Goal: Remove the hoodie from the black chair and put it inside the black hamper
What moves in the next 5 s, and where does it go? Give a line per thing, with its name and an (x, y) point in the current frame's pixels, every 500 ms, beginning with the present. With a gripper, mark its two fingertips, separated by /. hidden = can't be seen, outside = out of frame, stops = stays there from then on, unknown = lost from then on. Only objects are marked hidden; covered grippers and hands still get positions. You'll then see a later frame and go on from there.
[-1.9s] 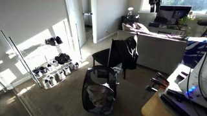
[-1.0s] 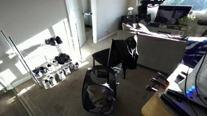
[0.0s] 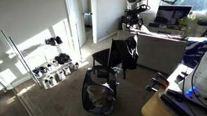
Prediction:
gripper: (140, 31)/(130, 32) (141, 29)/(131, 32) (138, 34)/(129, 37) (132, 43)/(126, 46) (131, 46)/(126, 50) (132, 45)/(126, 48) (138, 35)/(132, 39) (135, 36)/(129, 39) (133, 41)/(127, 44) (132, 42)/(127, 45) (131, 43)/(128, 45)

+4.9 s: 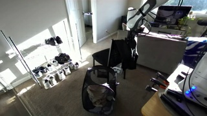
black hoodie: (127, 52) (127, 52) (127, 51) (127, 48) (126, 44) (118, 42) (109, 46) (106, 51) (105, 53) (102, 51) (95, 50)
gripper: (131, 43)/(128, 45) (131, 43)/(129, 44) (131, 43)/(130, 44) (134, 35)/(133, 35) (133, 27)/(133, 27) (124, 22)/(123, 23) (112, 26)/(112, 26) (109, 31)/(109, 32) (110, 32)/(110, 33) (105, 31)/(105, 32) (96, 27)/(97, 28)

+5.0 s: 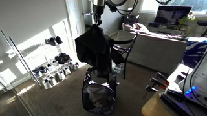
black hoodie: (95, 50) (93, 51) (91, 55) (92, 59) (94, 55) (100, 49) (104, 51) (108, 51) (114, 49) (113, 52) (109, 56)
gripper: (96, 27)/(97, 28) (93, 26)/(93, 27) (93, 32)/(93, 32) (94, 35)/(94, 36) (96, 28)/(96, 29) (106, 20)/(105, 21) (112, 23)/(112, 24) (115, 22)/(114, 23) (121, 18)/(120, 19) (119, 25)/(118, 25) (113, 29)/(113, 30)

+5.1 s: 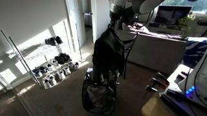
black hoodie: (108, 57) (105, 60) (102, 64) (99, 67) (98, 71) (100, 72) (102, 70) (103, 66) (102, 66) (100, 74) (100, 86)
gripper: (112, 29)/(112, 30) (103, 27)/(103, 27) (97, 35)/(96, 36) (97, 42)/(97, 43) (101, 48)/(101, 49) (105, 50)/(105, 51) (112, 47)/(112, 48) (113, 44)/(112, 44) (111, 42)/(110, 43) (109, 41)/(108, 42) (109, 39)/(105, 42)

